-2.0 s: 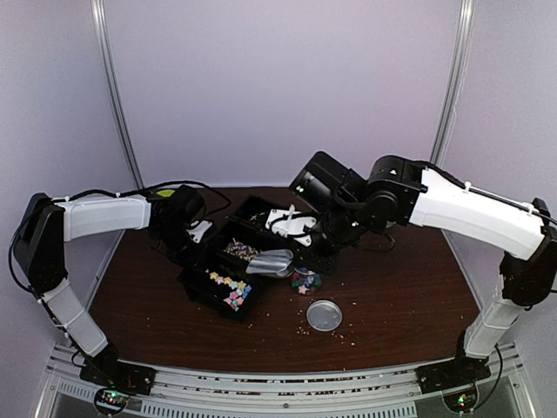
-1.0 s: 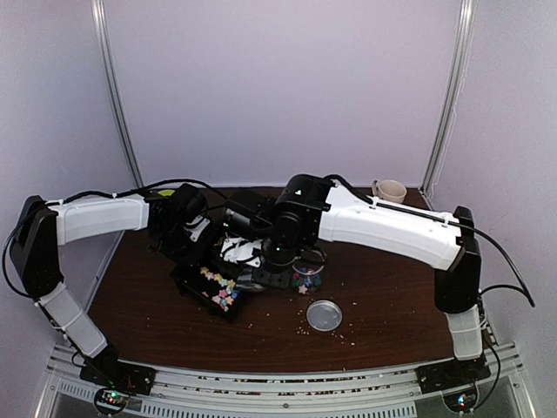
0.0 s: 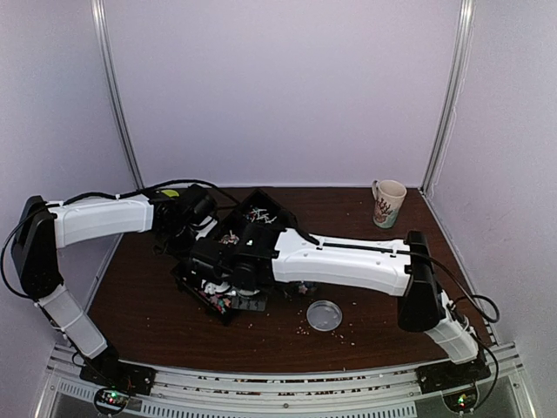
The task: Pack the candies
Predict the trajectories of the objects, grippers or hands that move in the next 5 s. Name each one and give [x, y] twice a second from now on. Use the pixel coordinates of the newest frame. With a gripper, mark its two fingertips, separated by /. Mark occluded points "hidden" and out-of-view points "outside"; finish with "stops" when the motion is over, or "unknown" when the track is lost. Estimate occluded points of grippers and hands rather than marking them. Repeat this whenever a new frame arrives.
metal scoop: [219, 286] [217, 284] [215, 282] [216, 284] [219, 287] [223, 294] [220, 294] [220, 295] [218, 292] [216, 287] [228, 265]
black three-compartment candy bin: [232, 256] [232, 256] [231, 257] [231, 258] [234, 262] [235, 264] [242, 264] [247, 264] [240, 260] [238, 255] [236, 253]
robot's left gripper: [195, 260]/[197, 262] [193, 261]/[195, 263] [192, 261]/[195, 263] [191, 261]/[193, 263] [196, 268]/[199, 269] [197, 270]/[199, 271] [205, 273]/[207, 274] [210, 276]/[213, 277] [202, 273]/[204, 274] [200, 270]/[203, 270] [199, 268]/[202, 269]
robot's right gripper: [253, 288]/[253, 285] [243, 296]/[243, 292] [239, 293]/[240, 290] [239, 292]/[239, 288] [246, 295]/[246, 292] [242, 296]/[242, 293] [237, 301]/[238, 298] [236, 301]/[237, 299] [232, 300]/[233, 297] [234, 295]/[235, 293] [246, 276]/[248, 274]

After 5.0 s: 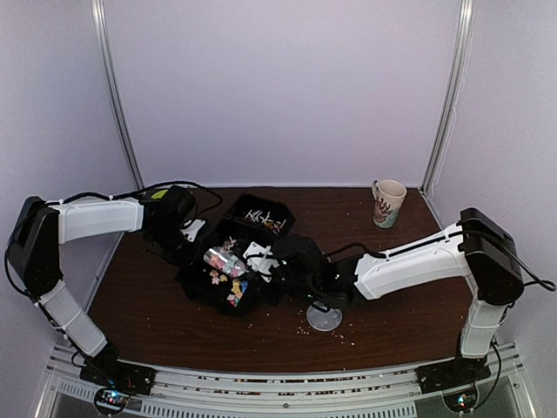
metal scoop: [229, 264] [263, 250] [296, 237] [323, 246] [337, 262] [336, 266] [337, 266] [334, 268] [329, 247] [324, 222] [301, 245]
black three-compartment candy bin: [236, 253] [235, 251] [234, 250] [234, 250] [234, 249] [234, 249] [234, 249] [234, 249] [238, 244] [244, 237] [244, 246]
robot's left gripper: [199, 268]/[201, 269] [197, 266]/[200, 266] [197, 266]/[200, 266] [197, 265]/[199, 265] [197, 265]/[199, 265] [197, 265]/[199, 265] [197, 265]/[199, 265] [197, 265]/[199, 265] [197, 265]/[200, 265] [212, 264]/[214, 263] [222, 259]/[223, 258]
robot's right gripper: [248, 274]/[250, 272] [286, 256]/[288, 254] [316, 247]/[318, 244] [342, 259]/[345, 257] [354, 270]/[356, 267] [352, 273]/[354, 271] [357, 272]/[358, 269] [356, 271]/[358, 268] [355, 256]/[356, 253] [343, 228]/[345, 225] [326, 228]/[328, 225]

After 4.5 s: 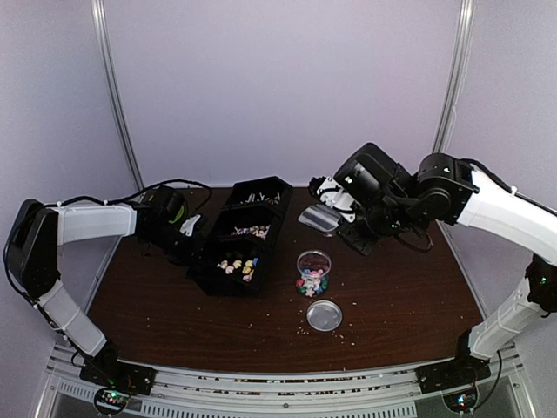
metal scoop: [324, 222] [301, 245] [279, 268] [253, 287] [239, 288] [226, 289] [214, 291] [208, 292] [213, 289] [223, 285] [238, 271]
black three-compartment candy bin: [244, 237] [244, 246] [244, 254] [241, 259] [240, 260] [240, 261] [238, 263] [236, 263] [236, 260] [237, 255] [237, 253]
robot's left gripper: [212, 264]/[214, 263] [222, 259]/[223, 258] [208, 273]/[211, 273] [206, 272]/[208, 273] [203, 272]/[205, 273] [203, 271]/[206, 272] [202, 271]/[205, 272] [197, 271]/[200, 272] [198, 270]/[200, 271] stops
robot's right gripper: [343, 228]/[345, 225] [326, 228]/[328, 225] [299, 262]/[300, 259] [280, 283]/[280, 279] [258, 295]/[258, 291] [245, 297]/[245, 294] [230, 297]/[231, 294] [230, 304]/[231, 301] [233, 299]/[234, 296] [249, 298]/[250, 295] [265, 281]/[266, 278]

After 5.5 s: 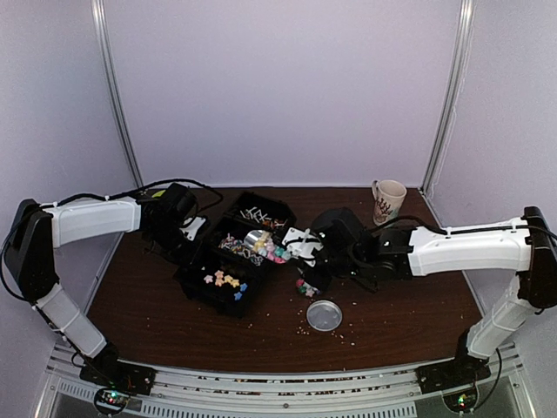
metal scoop: [271, 248] [303, 240] [325, 253] [331, 259] [335, 263] [331, 264] [328, 261] [329, 262] [327, 257] [319, 249] [313, 247]
robot's right gripper: [296, 263]/[297, 260] [328, 256]/[330, 254] [350, 268]/[352, 265] [360, 271]/[362, 268] [360, 271]/[362, 268] [360, 270]/[361, 267] [358, 267]/[360, 264] [358, 264]/[360, 261] [358, 258]/[359, 255] [343, 253]/[345, 250] [339, 253]/[341, 250]

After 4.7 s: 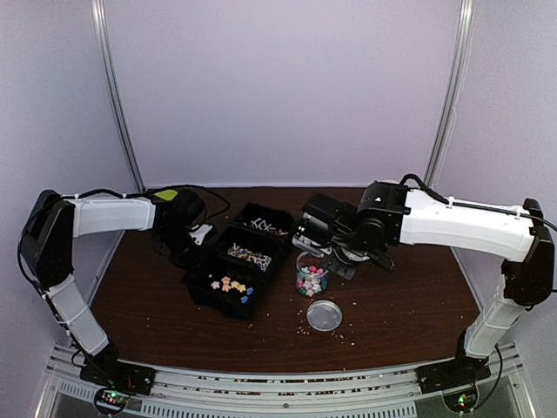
metal scoop: [314, 248] [313, 246] [302, 247] [279, 242] [266, 228] [271, 229] [264, 238] [263, 240] stops
robot's left gripper: [205, 273]/[207, 273] [207, 268]/[211, 269] [204, 252]/[215, 254] [219, 223]/[231, 227] [231, 222]/[241, 227] [233, 220]/[241, 225] [235, 223]/[242, 226] [245, 228]/[245, 228] [246, 228]/[246, 228] stops
robot's right gripper: [340, 253]/[341, 250] [339, 252]/[341, 249] [333, 248]/[335, 245] [308, 259]/[309, 256] [289, 246]/[291, 242] [298, 246]/[300, 243] [291, 254]/[293, 251] [289, 258]/[291, 255] stops

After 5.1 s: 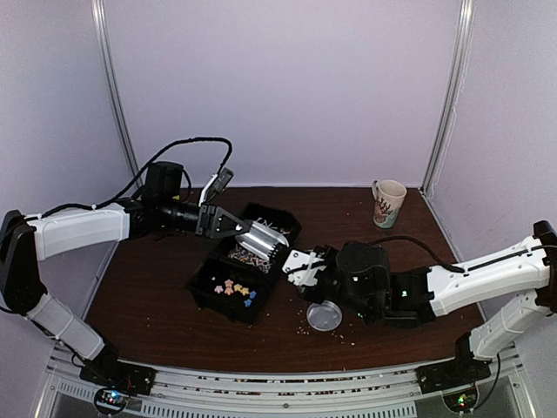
metal scoop: [266, 243] [286, 228] [293, 226] [301, 232] [305, 235] [306, 236] [305, 241] [305, 241] [305, 236] [305, 227] [303, 219]
robot's left gripper: [248, 230]/[249, 230] [226, 230]/[237, 231] [197, 237]/[222, 243] [200, 228]/[224, 236] [212, 232]/[233, 240] [216, 244]/[231, 251] [220, 247]/[229, 251] [225, 252]/[227, 253] [221, 257]/[223, 258] [232, 272]/[234, 272] [242, 269]/[243, 268]
robot's right gripper: [287, 258]/[289, 255] [308, 246]/[310, 243] [315, 243]/[317, 240] [320, 245]/[322, 243] [328, 250]/[330, 247] [328, 251]/[330, 248] [327, 255]/[329, 252] [327, 255]/[329, 252] [327, 250]/[329, 247] [324, 243]/[327, 240] [323, 234]/[325, 231]

